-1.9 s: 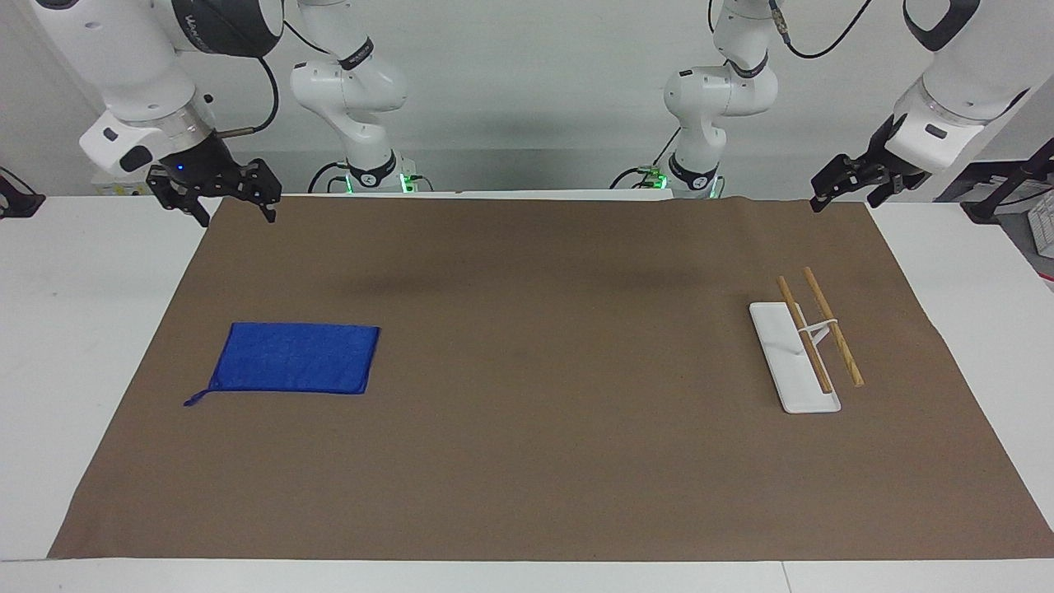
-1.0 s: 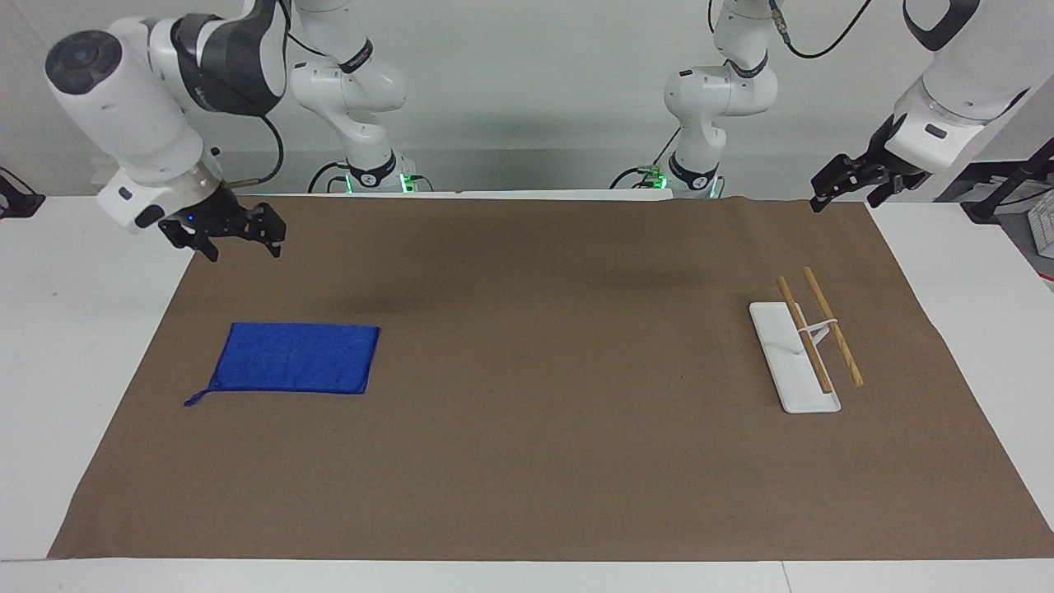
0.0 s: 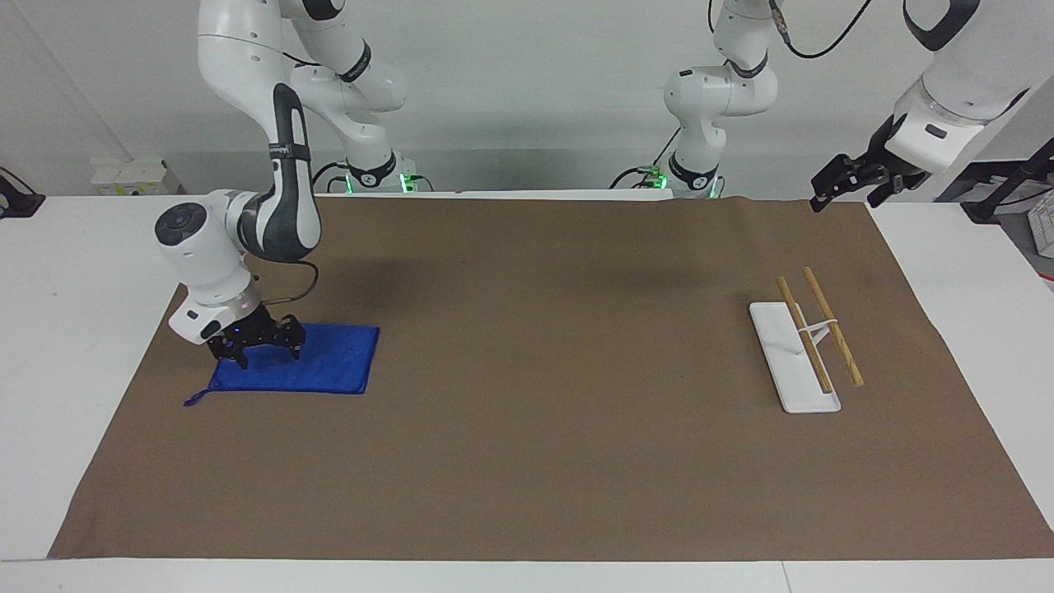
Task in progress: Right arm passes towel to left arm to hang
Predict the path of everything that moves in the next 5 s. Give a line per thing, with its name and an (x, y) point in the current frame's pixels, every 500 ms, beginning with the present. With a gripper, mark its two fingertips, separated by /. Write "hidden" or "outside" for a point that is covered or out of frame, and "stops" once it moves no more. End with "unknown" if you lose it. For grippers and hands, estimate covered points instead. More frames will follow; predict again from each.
blue towel: (295, 357) (295, 358) (296, 358) (320, 342) (373, 316) (498, 273) (596, 260) (619, 252) stops
robot's left gripper: (818, 207)/(871, 202) (818, 207)/(871, 202) (818, 207)/(871, 202) (818, 207)/(871, 202) (818, 207)/(871, 202) (816, 207)/(863, 194) (767, 251)/(772, 214) (701, 256)/(687, 217) (698, 263)/(664, 228) (674, 274)/(641, 241) (676, 285)/(644, 259)
robot's right gripper: (248, 367)/(296, 358) (248, 373)/(295, 364) (261, 374)/(281, 370) (276, 356)/(278, 356) (344, 305)/(346, 305) (477, 264)/(479, 265) (578, 252)/(579, 253) (605, 243)/(607, 244) stops

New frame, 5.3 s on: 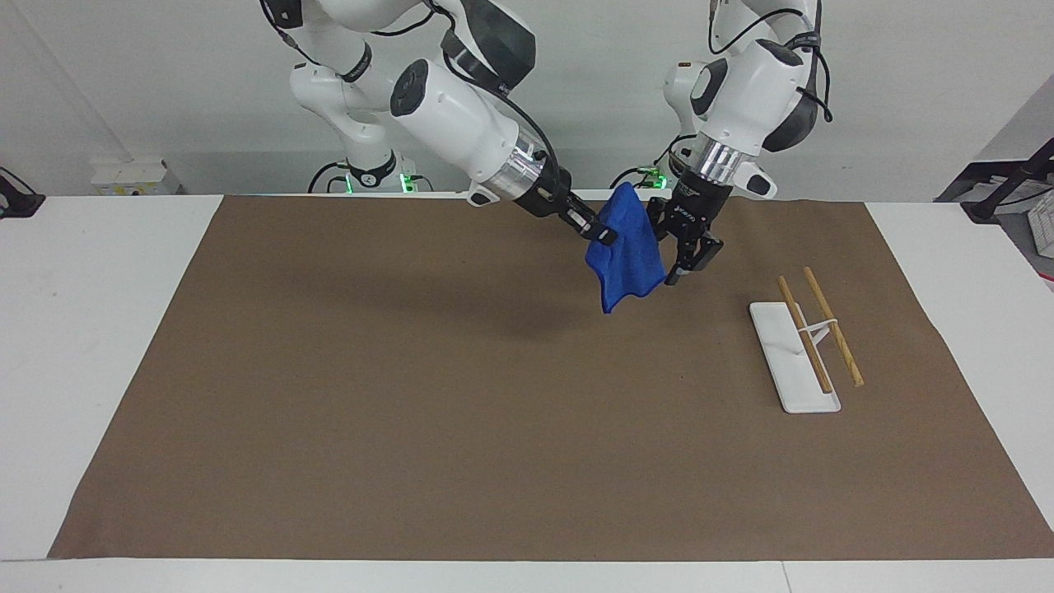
blue towel: (626, 249) (626, 252) (626, 253) (663, 282) (733, 318) (784, 328) (836, 343) (848, 349) (833, 356) (820, 362) (820, 362)
robot's left gripper: (667, 284)/(645, 264) (643, 273)/(643, 272) (646, 273)/(645, 273) (668, 281)/(667, 280) (751, 302)/(751, 301) (806, 312)/(805, 312) (892, 327)/(891, 326) (922, 324)/(920, 323) (898, 313)/(896, 311) (923, 306)/(899, 286) (906, 283)/(901, 252)
robot's right gripper: (611, 238)/(613, 239) (613, 237)/(614, 238) (612, 235)/(616, 238) (588, 233)/(613, 250) (476, 273)/(520, 278) (266, 272)/(323, 269) (193, 236)/(253, 233) stops

